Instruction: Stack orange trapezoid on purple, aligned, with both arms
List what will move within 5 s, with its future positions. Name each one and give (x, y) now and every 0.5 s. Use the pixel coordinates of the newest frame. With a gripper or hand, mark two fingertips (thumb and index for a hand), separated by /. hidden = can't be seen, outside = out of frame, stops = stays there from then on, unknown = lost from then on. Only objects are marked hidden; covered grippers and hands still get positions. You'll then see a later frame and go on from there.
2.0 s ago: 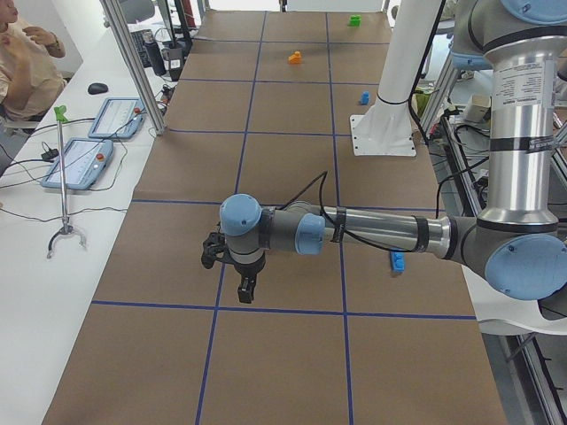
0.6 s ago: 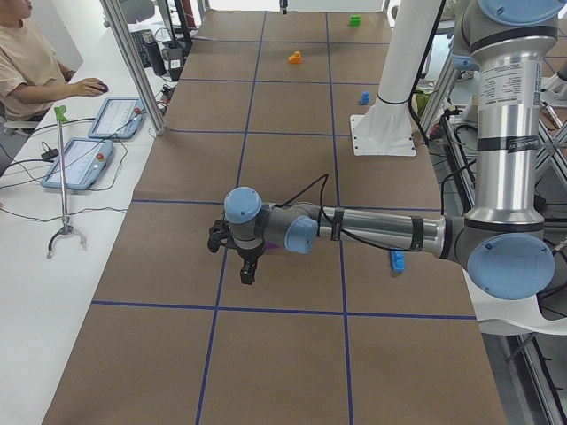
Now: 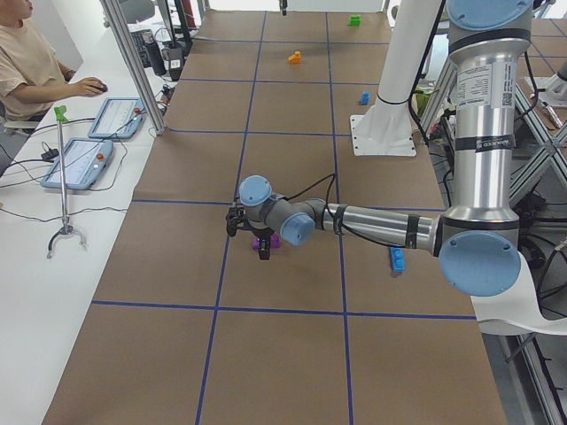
purple trapezoid block: (266, 242) (266, 242) (266, 242) (265, 236) (261, 199) (259, 162) (272, 124) (270, 124) (269, 125) stops
robot's left gripper: (267, 256)/(269, 232) (278, 249)/(279, 226) (273, 248)/(273, 227) (270, 248)/(270, 232) (265, 217)/(265, 209) (265, 163)/(265, 157) (275, 129)/(276, 123) (273, 125)/(274, 120) (272, 128)/(273, 124) stops

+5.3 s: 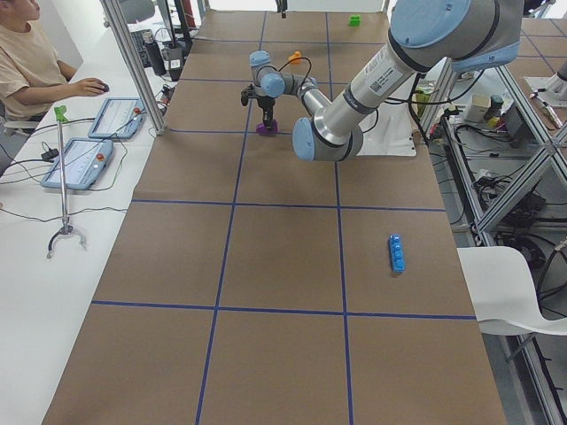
robot's left gripper: (270, 131)/(271, 126) (270, 132)/(271, 127) (271, 132)/(271, 127) (271, 133)/(272, 128) (269, 132)/(271, 119) (264, 126)/(266, 111) (267, 145)/(268, 129) stops
robot's right gripper: (284, 19)/(279, 14) (284, 19)/(279, 14) (284, 20)/(279, 15) (284, 20)/(279, 15) (284, 20)/(279, 15) (282, 24)/(279, 19) (285, 38)/(284, 32) (290, 56)/(289, 48) (294, 63)/(293, 55) (297, 65)/(296, 60) (296, 62)/(295, 60)

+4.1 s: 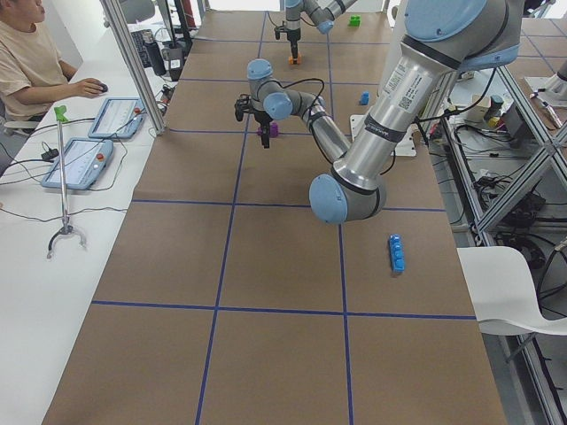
robot's left gripper: (267, 147)/(268, 131) (267, 148)/(268, 131) (265, 153)/(267, 136) (261, 176)/(266, 158) (260, 185)/(266, 167) stops
robot's right gripper: (295, 64)/(294, 57) (297, 64)/(296, 60) (293, 63)/(292, 60) (268, 71)/(268, 68) (265, 104)/(266, 100) (270, 122)/(271, 117) (271, 124)/(271, 120) stops

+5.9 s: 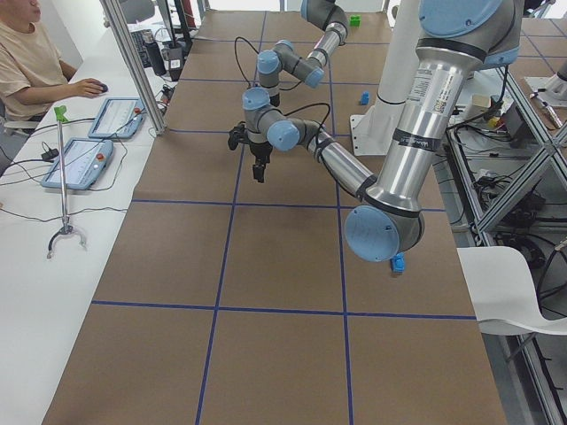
hand on the left: (97, 85)/(106, 87) (97, 85)/(106, 87) (97, 85)/(106, 87) (94, 82)/(100, 84) (90, 78)/(94, 82) (89, 77)/(93, 81) (89, 77)/(93, 81) (89, 75)/(94, 80) (89, 74)/(95, 78) (85, 68)/(92, 73) (80, 62)/(86, 67)
robot's left gripper: (261, 182)/(267, 164) (261, 181)/(267, 163) (261, 180)/(267, 162) (261, 179)/(267, 161) (257, 182)/(263, 163) (247, 212)/(256, 190) (238, 258)/(249, 233) (239, 292)/(250, 263) (245, 298)/(255, 268) (249, 296)/(259, 266) (250, 296)/(260, 266)
robot's right gripper: (272, 130)/(273, 125) (272, 130)/(273, 125) (273, 131)/(274, 124) (271, 129)/(272, 116) (269, 98)/(271, 87) (266, 55)/(267, 46) (272, 22)/(271, 14) (276, 14)/(275, 7) (276, 14)/(275, 7) stops

